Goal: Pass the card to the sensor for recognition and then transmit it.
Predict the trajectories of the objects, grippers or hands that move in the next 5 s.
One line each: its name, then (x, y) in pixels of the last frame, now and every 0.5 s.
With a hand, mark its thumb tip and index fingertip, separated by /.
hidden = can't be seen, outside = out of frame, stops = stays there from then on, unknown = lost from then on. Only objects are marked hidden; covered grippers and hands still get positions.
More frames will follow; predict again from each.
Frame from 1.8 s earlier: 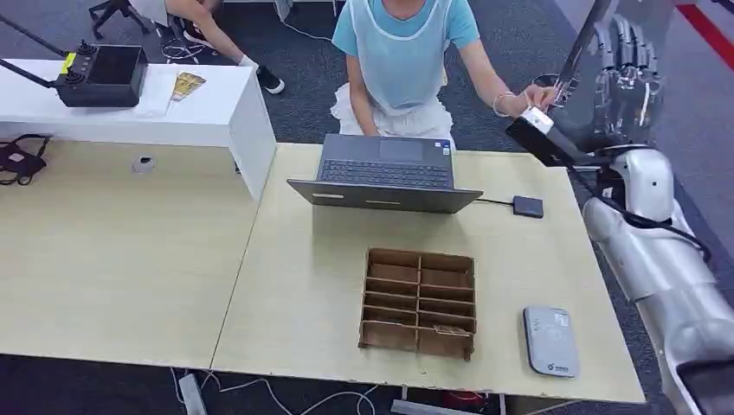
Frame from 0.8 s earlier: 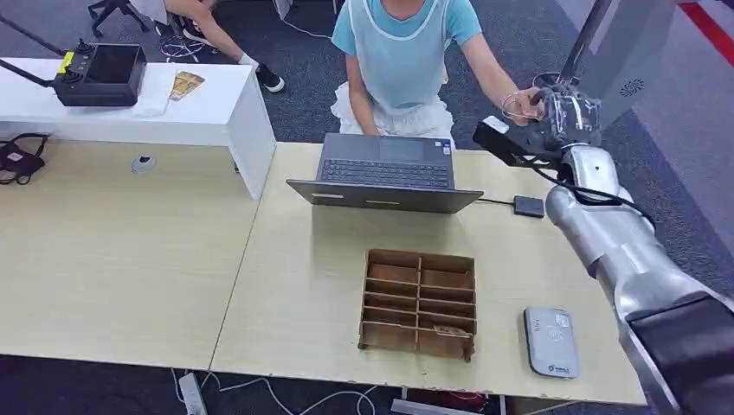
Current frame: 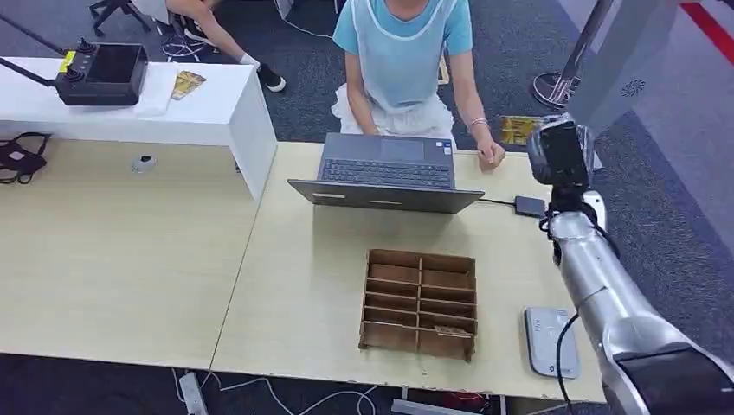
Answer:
yellow card: (523, 130) (620, 202) (632, 310) (594, 345) (600, 354) (592, 353) (585, 346) (582, 342) (578, 340) stops
robot hand: (538, 133)/(544, 122) (635, 211)/(646, 207) (653, 314)/(665, 304) (615, 348)/(625, 338) (620, 358)/(631, 348) (610, 355)/(621, 345) (602, 346)/(613, 338) (598, 341)/(609, 333) (595, 339)/(605, 331) (591, 336)/(601, 328) (589, 336)/(600, 328)
human hand on the left: (381, 138)/(377, 146) (384, 138)/(382, 146) (383, 138)/(381, 146) (383, 137)/(381, 146) (396, 134)/(396, 143) (449, 118)/(456, 127) (442, 118)/(447, 126) (424, 125)/(426, 133) (404, 133)/(404, 141) (385, 141)/(381, 149) (382, 142)/(378, 150)

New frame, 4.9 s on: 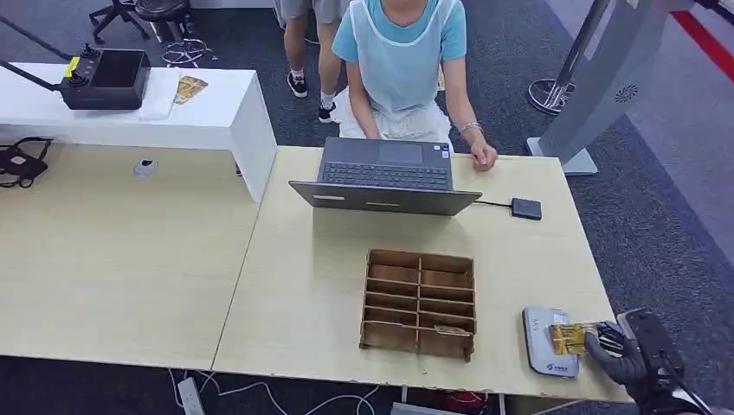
yellow card: (575, 338) (576, 339) (584, 336) (598, 329) (612, 323) (621, 303) (607, 230) (567, 165) (511, 106) (486, 110) hidden
robot hand: (588, 336)/(600, 328) (591, 337)/(601, 329) (602, 332)/(612, 323) (618, 327)/(628, 316) (634, 321)/(644, 309) (643, 302)/(653, 290) (624, 233)/(633, 220) (579, 169)/(586, 154) (517, 108)/(520, 91) (488, 112)/(489, 94) (502, 117)/(507, 84)
human hand on the right: (481, 159)/(486, 164) (481, 159)/(486, 164) (481, 158)/(486, 163) (481, 158)/(486, 163) (481, 158)/(486, 163) (480, 158)/(486, 163) (477, 157)/(483, 162) (483, 145)/(490, 149) (494, 124)/(505, 128) (481, 118)/(489, 124) (479, 127)/(488, 132)

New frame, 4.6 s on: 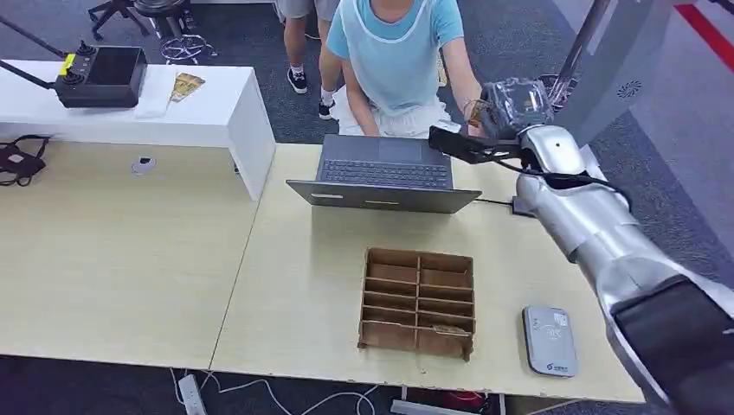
yellow card: (483, 114) hidden hidden hidden (487, 163) (484, 159) stops
robot hand: (484, 116)/(484, 99) (507, 118)/(513, 81) (530, 119)/(541, 63) (581, 149)/(641, 92) (615, 232)/(700, 177) (586, 349)/(645, 296) (534, 382)/(555, 327) (531, 395)/(534, 340) (514, 390)/(517, 332) (497, 384)/(500, 323) (483, 376)/(487, 314)
human hand on the right: (477, 117)/(484, 124) (480, 129)/(489, 134) (483, 141)/(493, 144) (480, 154)/(490, 157) (478, 162)/(488, 165) (476, 161)/(487, 164) (474, 161)/(484, 164) stops

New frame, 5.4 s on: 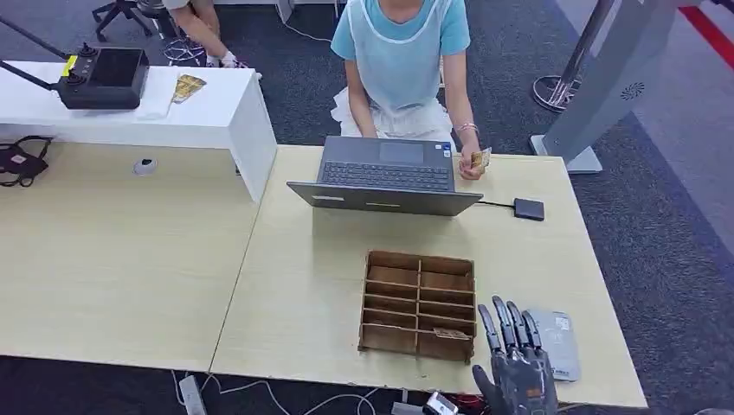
robot hand: (476, 368)/(482, 307) (469, 362)/(477, 300) (460, 359)/(466, 297) (455, 351)/(460, 290) (450, 342)/(456, 283) (453, 341)/(462, 281) (461, 346)/(473, 283) (460, 343)/(474, 283) (461, 341)/(475, 281) stops

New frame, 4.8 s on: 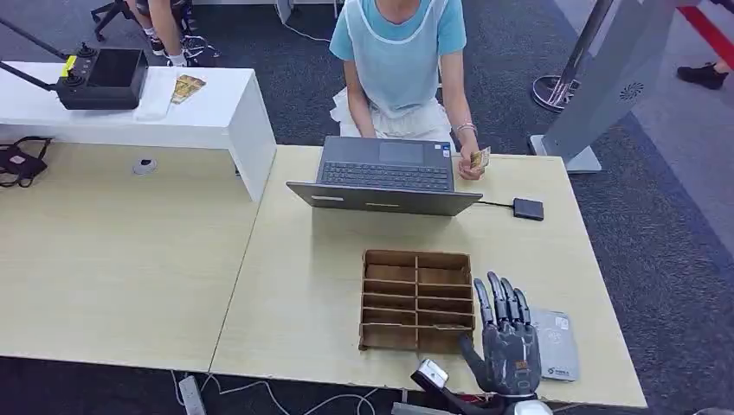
robot hand: (463, 337)/(477, 280) (464, 337)/(476, 282) (467, 335)/(475, 297) (470, 333)/(473, 312) (470, 332)/(470, 322) (464, 342)/(466, 307) (459, 343)/(468, 295) (459, 341)/(464, 306) (462, 341)/(462, 325) stops

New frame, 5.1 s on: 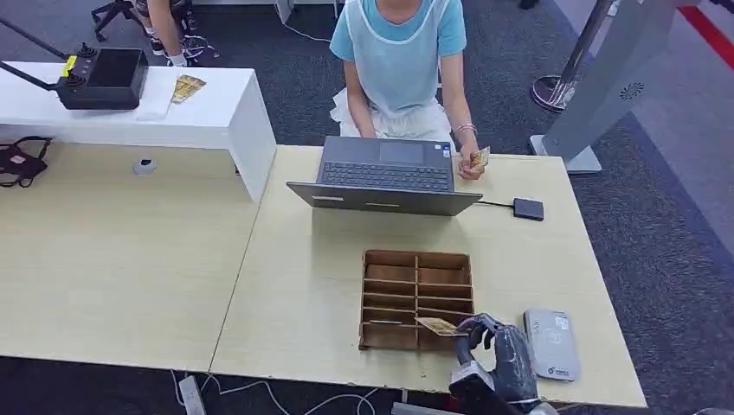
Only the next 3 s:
yellow card: (440, 327) (454, 326) (490, 276) (491, 201) (492, 126) (493, 138) (493, 149)
robot hand: (461, 338)/(460, 328) (478, 340)/(478, 329) (515, 292)/(514, 280) (503, 214)/(503, 200) (492, 135)/(492, 120) (511, 127)/(521, 94) (530, 118)/(550, 68)
human hand on the left: (377, 141)/(374, 149) (377, 141)/(374, 149) (377, 141)/(374, 149) (377, 141)/(374, 149) (377, 141)/(374, 149) (383, 127)/(382, 135) (389, 114)/(390, 122)
human hand on the right: (470, 162)/(481, 165) (470, 162)/(481, 165) (470, 160)/(481, 164) (477, 146)/(487, 149) (483, 131)/(493, 134) (484, 142)/(495, 146) (485, 152)/(497, 157)

